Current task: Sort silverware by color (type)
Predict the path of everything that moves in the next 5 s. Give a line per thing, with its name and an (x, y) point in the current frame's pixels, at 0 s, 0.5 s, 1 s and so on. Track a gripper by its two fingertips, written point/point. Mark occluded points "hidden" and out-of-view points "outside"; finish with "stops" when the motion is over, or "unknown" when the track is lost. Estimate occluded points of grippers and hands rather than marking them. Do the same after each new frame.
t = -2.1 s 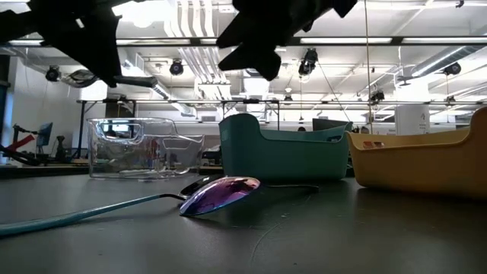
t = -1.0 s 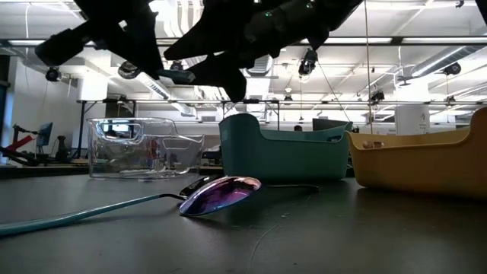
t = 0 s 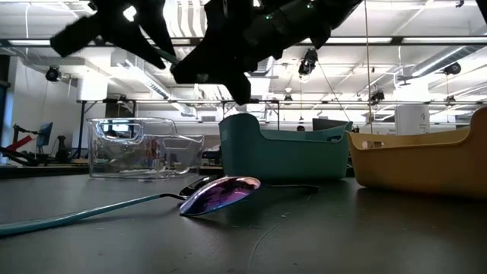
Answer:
steel spoon with teal handle: (163, 53) (169, 23) (174, 16) hidden hidden hidden hidden hidden hidden hidden hidden
left gripper: (163, 68)/(175, 58) outside outside outside (168, 7)/(166, 2) (196, 0)/(190, 0) outside outside outside outside (212, 0)/(205, 0)
right gripper: (171, 70)/(176, 79) (188, 46)/(191, 54) (185, 42)/(188, 50) (196, 9)/(199, 17) (205, 12)/(208, 18) (205, 9)/(208, 16) (212, 20)/(215, 25) stops

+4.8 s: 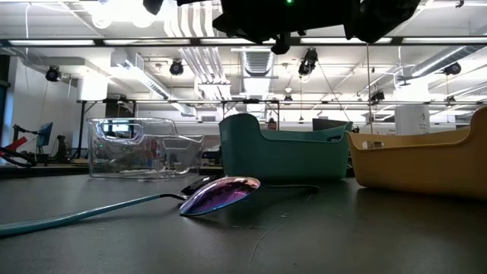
steel spoon with teal handle: hidden hidden hidden hidden (173, 28) (157, 82) (159, 88) (158, 102) (158, 121) (159, 139) (154, 150)
left gripper: (212, 0)/(205, 0) (212, 0)/(205, 0) outside outside (179, 24)/(174, 22) (159, 87)/(161, 83) (161, 93)/(165, 90) (161, 106)/(165, 105) (161, 124)/(165, 123) (161, 142)/(166, 140) (156, 153)/(161, 151)
right gripper: (212, 22)/(215, 27) (212, 24)/(215, 29) (212, 27)/(215, 31) (218, 31)/(223, 36) (234, 27)/(244, 32) (260, 25)/(264, 29) (281, 42)/(284, 46) (298, 49)/(301, 53) (310, 51)/(313, 55) (318, 53)/(321, 56) (320, 57)/(323, 60)

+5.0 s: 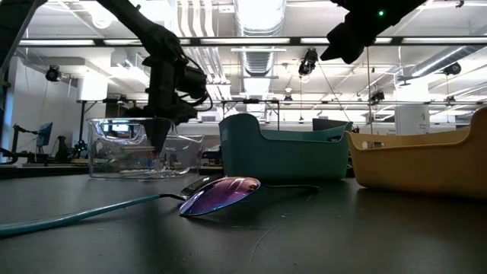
steel spoon with teal handle: (154, 150) (151, 158) (151, 158) (150, 159) (148, 164) stops
left gripper: (156, 153)/(161, 151) (151, 161)/(156, 160) (153, 161)/(157, 160) (155, 161)/(159, 159) (154, 148)/(162, 146) (158, 110)/(165, 108) (160, 91)/(165, 87) (159, 72)/(162, 68) (154, 44)/(156, 40) (151, 27)/(151, 23) (151, 27)/(151, 23)
right gripper: (320, 57)/(323, 60) (320, 58)/(323, 61) (320, 58)/(323, 61) (320, 58)/(323, 61) (320, 58)/(323, 61) (315, 53)/(318, 57) (297, 46)/(301, 49) (278, 52)/(283, 56) (261, 67)/(265, 71) (255, 89)/(260, 93) (265, 123)/(274, 127)

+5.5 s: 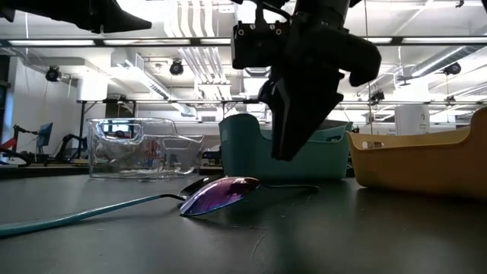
iridescent purple spoon: (237, 194) (237, 194) (237, 194) (239, 178) (245, 136) (250, 95) (233, 33) (194, 12) (187, 4) hidden hidden
steel spoon with teal handle: (107, 209) (107, 209) (107, 209) (109, 207) (116, 204) (123, 201) stops
left gripper: (151, 27)/(151, 23) (151, 27)/(151, 23) (151, 27)/(152, 23) (151, 23)/(151, 18) (151, 12)/(150, 9) (151, 1)/(148, 0) outside outside outside outside outside
right gripper: (275, 158)/(288, 161) (267, 176)/(284, 181) (257, 195)/(270, 203) (256, 181)/(266, 186) (253, 142)/(260, 146) (250, 103)/(255, 107) (202, 16)/(212, 20) outside outside outside outside

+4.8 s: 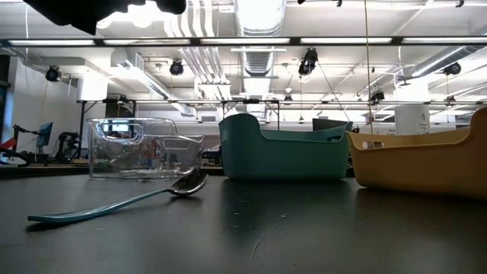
iridescent purple spoon: hidden hidden hidden (181, 13) (181, 15) (183, 16) (186, 20) (202, 35) (237, 56) (253, 78) (258, 94)
left gripper: outside outside outside (198, 24)/(193, 19) (193, 34)/(190, 30) (191, 41)/(189, 35) (192, 38)/(189, 34) (184, 35)/(182, 31) (177, 36)/(177, 31) stops
right gripper: outside outside outside outside outside outside outside (206, 8)/(210, 13) (237, 38)/(241, 43) (250, 62)/(254, 66) (255, 79)/(259, 82)

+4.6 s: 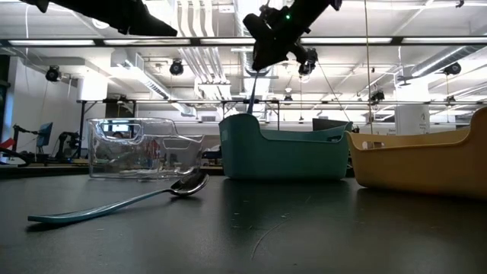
iridescent purple spoon: (256, 82) (258, 97) (269, 102) (270, 105) (273, 112) (275, 120) (278, 126) (279, 128) (279, 129) (281, 134) (283, 139)
right gripper: (253, 67)/(256, 71) (256, 82)/(259, 85) (269, 91)/(273, 95) (272, 95)/(276, 100) (273, 102)/(277, 107) (273, 110)/(277, 114) (274, 115)/(279, 119) (275, 117)/(280, 121) (276, 118)/(281, 123) (276, 119)/(285, 124) (274, 119)/(289, 125)

